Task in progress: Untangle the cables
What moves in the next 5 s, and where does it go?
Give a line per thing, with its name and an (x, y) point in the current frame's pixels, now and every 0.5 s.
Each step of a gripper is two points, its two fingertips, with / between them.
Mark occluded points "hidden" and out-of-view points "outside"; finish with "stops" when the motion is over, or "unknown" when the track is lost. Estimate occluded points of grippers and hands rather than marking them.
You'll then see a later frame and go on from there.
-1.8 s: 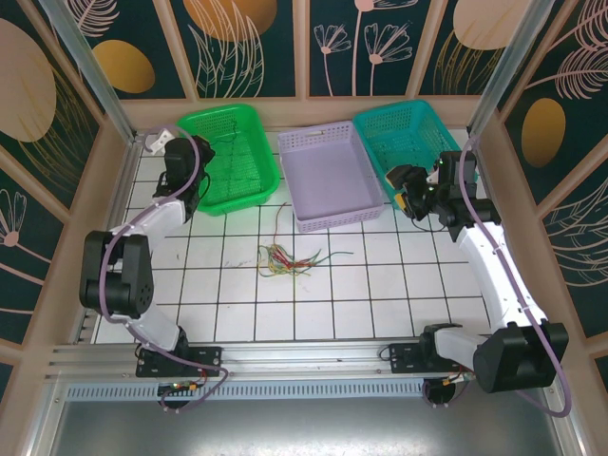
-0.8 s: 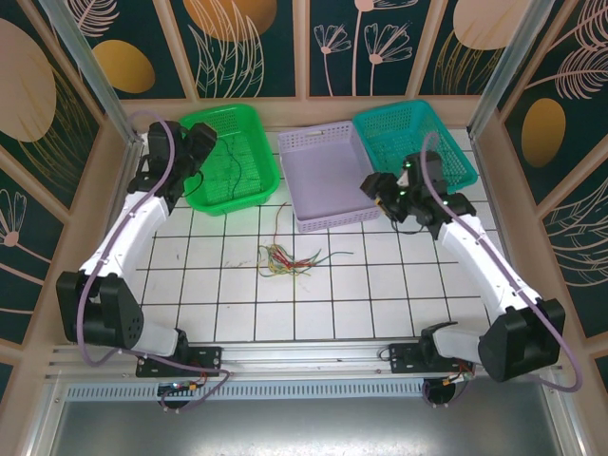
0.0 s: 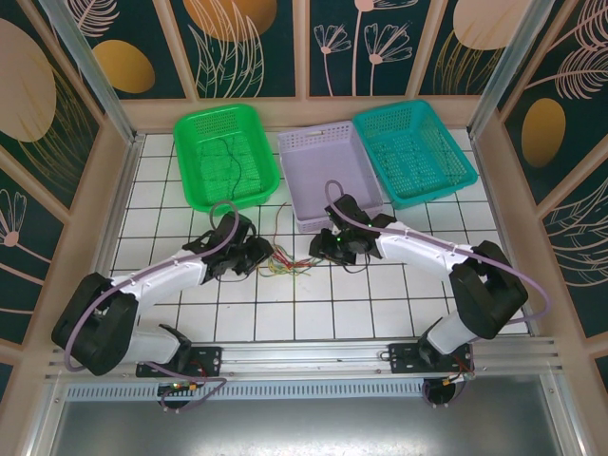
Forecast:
red cable: (283, 246) (283, 246) (282, 248) (282, 251) (286, 256) (289, 256) (300, 231) (313, 214) (329, 227) (344, 240) (354, 245)
red cable: (292, 260) (292, 260) (292, 262) (292, 264) (295, 266) (296, 268) (298, 248) (291, 230) (300, 240) (310, 250) (311, 255)
green cable: (302, 259) (302, 259) (302, 260) (302, 262) (304, 265) (306, 267) (310, 238) (303, 217) (308, 235) (313, 253) (317, 261)
yellow cable: (284, 265) (284, 265) (285, 265) (286, 265) (288, 266) (290, 267) (289, 247) (287, 236) (289, 247) (291, 259) (295, 262)
yellow cable: (283, 259) (283, 259) (284, 260) (285, 262) (287, 263) (290, 264) (292, 243) (290, 232) (293, 242) (295, 252) (299, 256)
yellow cable: (274, 261) (274, 261) (275, 261) (276, 261) (279, 262) (281, 262) (279, 249) (275, 239) (274, 247) (272, 255) (271, 256)
robot's left gripper: (263, 258)/(270, 252) (266, 259)/(270, 256) (269, 257)/(269, 257) (273, 254)/(273, 254) (278, 257)/(278, 257) (276, 256)/(276, 256) (274, 252)/(274, 252) (272, 246)/(272, 246) (266, 245)/(266, 245) (261, 252)/(261, 252) (249, 255)/(249, 255)
robot's right gripper: (314, 253)/(325, 257) (311, 252)/(322, 256) (302, 239)/(314, 243) (304, 245)/(319, 250) (282, 225)/(296, 233) (274, 224)/(274, 224) (297, 182)/(298, 182) (346, 167)/(346, 167) (374, 189)/(375, 189) (391, 222)/(391, 222) (413, 223)/(414, 224)

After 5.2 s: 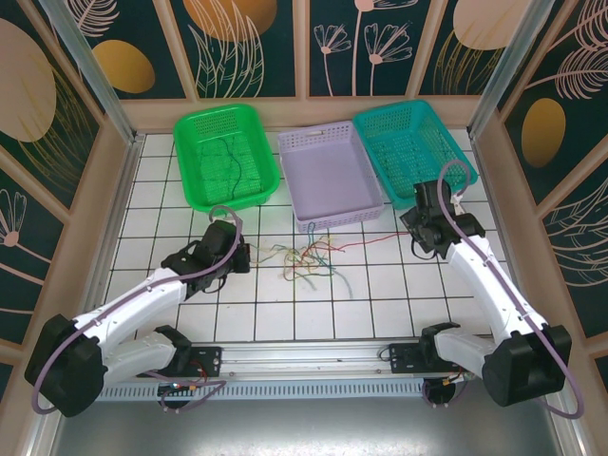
red cable: (356, 244) (391, 276) (381, 242) (371, 209) (363, 193) (357, 188) (351, 182) (380, 169) (419, 164) (415, 168) (421, 166)
red cable: (310, 256) (333, 247) (331, 244) stops
green cable: (317, 261) (297, 256) (297, 255) stops
yellow cable: (296, 260) (284, 257) stops
yellow cable: (270, 254) (258, 253) stops
robot's left gripper: (244, 253)/(244, 253) (229, 253)/(229, 253) (223, 246)/(243, 243) (252, 185)/(269, 177) (255, 173)/(273, 166) (254, 175)/(272, 168) (251, 176)/(268, 169) (254, 179)/(271, 172) (259, 183)/(277, 176) (261, 184)/(279, 177) (257, 189)/(276, 182)
robot's right gripper: (417, 224)/(418, 225) (435, 226)/(436, 226) (439, 210)/(439, 210) (419, 156)/(420, 157) (383, 110)/(384, 111) (363, 112)/(364, 112) (362, 117)/(363, 117) (410, 91)/(411, 92) (455, 79)/(455, 79) (413, 124)/(433, 125) (432, 94)/(452, 103)

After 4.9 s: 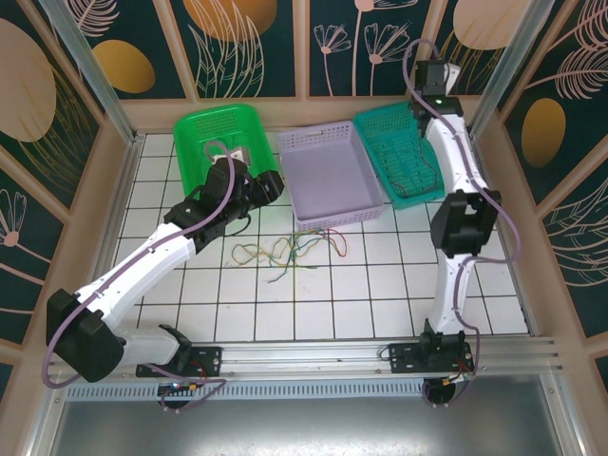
red cable: (330, 240) (330, 240) (330, 240) (330, 240) (381, 231) (371, 212) (351, 191) (345, 188) (342, 186) (339, 164) (358, 140)
green cable: (295, 252) (295, 252) (295, 252) (295, 251) (284, 249) stops
robot's left gripper: (259, 186)/(277, 179) (257, 231)/(271, 224) (277, 252)/(294, 249) (278, 256)/(282, 256) (278, 255)/(278, 255) (275, 203)/(298, 197) (308, 193)/(323, 178) (315, 189)/(320, 178) (319, 176)/(319, 175) (316, 194)/(316, 194) (314, 187)/(314, 187)
robot's right gripper: (425, 99)/(445, 106) (367, 198)/(382, 208) (343, 245)/(357, 251) (344, 246)/(344, 246) (393, 244)/(393, 245) (383, 221)/(383, 221) (358, 198)/(359, 198) (351, 193)/(351, 193) (349, 191)/(349, 191) (357, 150)/(357, 151) (351, 132)/(351, 133)

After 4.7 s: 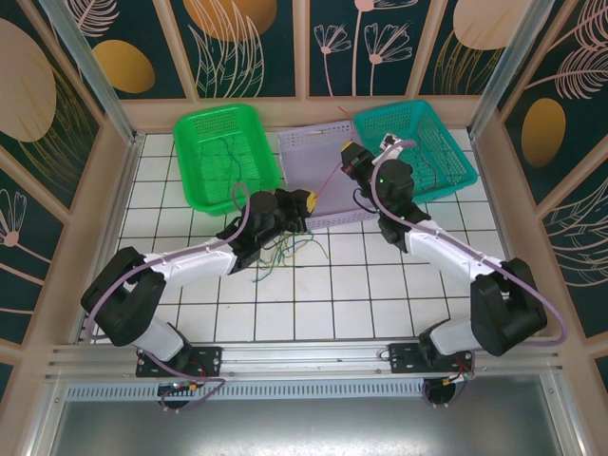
red cable: (338, 155) (372, 130) (406, 106) (428, 134) (406, 159) (400, 163) stops
green cable: (280, 252) (280, 252) (280, 252) (280, 252) (280, 252) (280, 252) (280, 252) (280, 252) (280, 254) (288, 255) (306, 253)
yellow cable: (275, 255) (275, 255) (275, 255) (275, 255) (275, 255) (275, 255) (275, 255) (275, 255) (280, 256) (302, 259) (324, 259)
yellow cable: (295, 247) (295, 247) (295, 247) (295, 247) (295, 247) (295, 247) (295, 247) (295, 247) (293, 248) (295, 249) (308, 250)
yellow cable: (251, 254) (251, 254) (251, 254) (251, 254) (251, 254) (251, 254) (251, 254) (251, 254) (253, 256) (262, 258) (277, 252)
robot's left gripper: (313, 194)/(313, 194) (313, 186)/(313, 186) (298, 206)/(292, 188) (272, 209)/(273, 191) (264, 214)/(269, 196) (248, 234)/(259, 215) (240, 255)/(251, 240) (247, 270)/(258, 255) (252, 262)/(252, 262) (238, 256)/(238, 256) (242, 245)/(243, 244)
robot's right gripper: (348, 143)/(348, 143) (348, 130)/(348, 130) (407, 107)/(407, 107) (451, 134)/(451, 134) (423, 137)/(420, 153) (412, 131)/(411, 157) (334, 236)/(347, 245) (305, 260)/(315, 272) (303, 264)/(303, 265) (346, 262)/(346, 262) (363, 261)/(363, 261)

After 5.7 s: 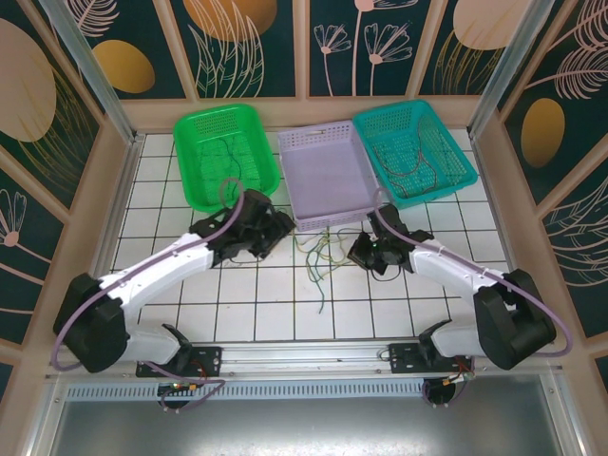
green cable: (322, 264) (322, 264) (322, 264) (320, 265) (323, 271) (326, 278) (328, 281) (328, 281) (323, 277) (315, 268) (291, 242)
yellow cable: (332, 255) (330, 255) (330, 255) (330, 255) (338, 255) (346, 256) (351, 256) (351, 256) (353, 254) (358, 248) (355, 237)
yellow cable: (320, 249) (320, 249) (320, 249) (320, 249) (323, 252) (327, 256) (329, 257) (329, 257) (331, 255) (334, 251) (329, 236)
yellow cable: (299, 241) (297, 238) (296, 237) (296, 237) (298, 240) (299, 243) (300, 244) (300, 244) (300, 242) (298, 238) (286, 228)
robot's left gripper: (276, 242)/(290, 228) (287, 274)/(300, 267) (298, 271)/(310, 263) (307, 269)/(308, 269) (298, 260)/(298, 260) (252, 264)/(252, 264) (274, 250)/(285, 246) (310, 272)/(325, 276) (315, 272)/(320, 274) (306, 249)/(306, 249) (275, 215)/(275, 215)
robot's right gripper: (351, 257)/(351, 258) (349, 257)/(367, 265) (347, 264)/(359, 273) (347, 265)/(349, 267) (360, 254)/(360, 254) (399, 252)/(399, 252) (400, 249)/(400, 249) (398, 246)/(398, 246) (396, 247)/(396, 247) (408, 247)/(408, 247) (412, 241)/(412, 241)

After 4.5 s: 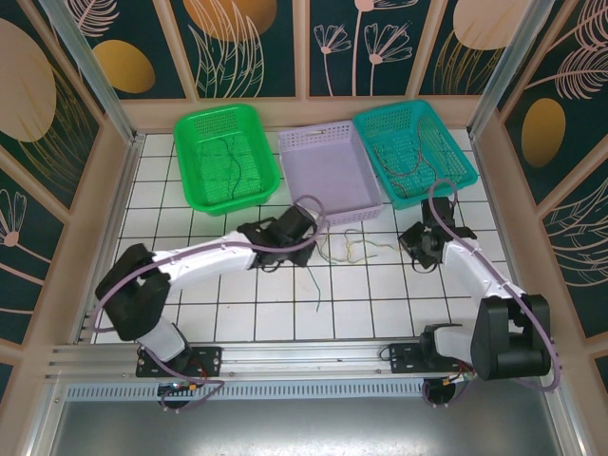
green cable: (312, 265) (290, 241) (269, 234) (248, 242) (259, 243) (284, 248) (291, 257) stops
yellow cable: (358, 247) (355, 236) (359, 234) (378, 245) (382, 250) (371, 240) (365, 228) (364, 220) (370, 206) (384, 181) (399, 155)
yellow cable: (334, 249) (329, 235) (329, 233) (351, 249) (359, 253) (347, 246) (336, 239) (335, 240) (339, 246) (340, 250) (340, 253)
yellow cable: (295, 237) (286, 227) (269, 227) (245, 235) (242, 237) (251, 236) stops
robot's left gripper: (304, 246)/(304, 246) (274, 214)/(274, 214) (248, 220)/(248, 220) (224, 225)/(224, 225) (234, 238)/(234, 238) (268, 231)/(268, 231) (273, 237)/(289, 230) (330, 234)/(345, 235) (338, 252)/(355, 257) (342, 246)/(342, 246) (320, 260)/(325, 262)
robot's right gripper: (408, 247)/(408, 247) (412, 241)/(412, 241) (422, 241)/(422, 241) (429, 242)/(429, 242) (433, 234)/(434, 234) (420, 226)/(420, 227) (410, 223)/(411, 223) (406, 217)/(406, 217) (408, 218)/(408, 218) (415, 214)/(415, 215) (463, 156)/(463, 157)

